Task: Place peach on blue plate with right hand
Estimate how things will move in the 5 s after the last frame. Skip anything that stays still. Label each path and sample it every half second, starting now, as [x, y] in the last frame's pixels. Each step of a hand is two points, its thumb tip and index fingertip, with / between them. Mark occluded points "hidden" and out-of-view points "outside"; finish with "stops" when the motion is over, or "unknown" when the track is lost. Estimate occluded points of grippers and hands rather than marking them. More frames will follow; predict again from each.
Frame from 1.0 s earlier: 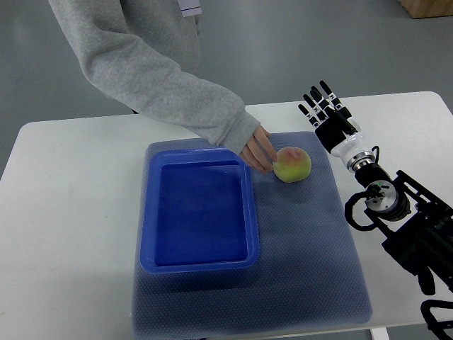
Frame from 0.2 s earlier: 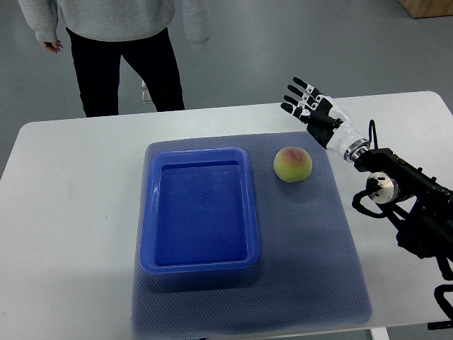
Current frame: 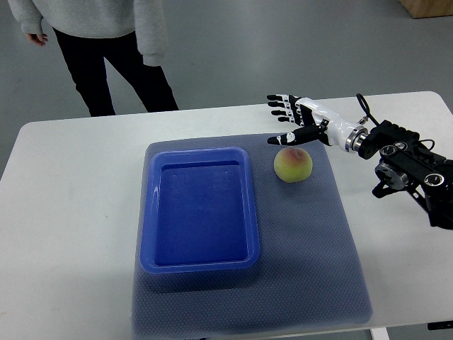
yellow-red peach: [292, 164] [292, 164] [292, 164] [292, 164] [290, 167] [291, 101] [237, 127] [192, 174] [195, 188] [194, 194] [194, 194]
black and white robot hand: [268, 141]/[268, 97] [309, 144]/[279, 104] [299, 169]/[271, 132] [297, 180]/[270, 143] [289, 182]/[271, 157] [292, 119]/[269, 91] [239, 146]/[214, 119] [194, 192]/[170, 167] [197, 205]/[173, 181] [209, 157]/[176, 111] [266, 67]/[281, 25]

